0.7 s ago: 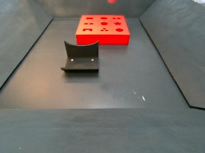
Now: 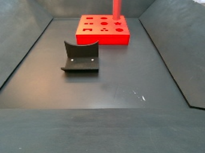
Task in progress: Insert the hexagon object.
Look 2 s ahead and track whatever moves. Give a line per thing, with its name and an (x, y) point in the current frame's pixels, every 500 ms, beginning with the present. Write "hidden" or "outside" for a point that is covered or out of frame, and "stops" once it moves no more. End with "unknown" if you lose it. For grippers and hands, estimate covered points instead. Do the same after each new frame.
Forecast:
red hexagonal peg: (117, 9) (118, 13) (119, 15) (122, 15) (122, 15)

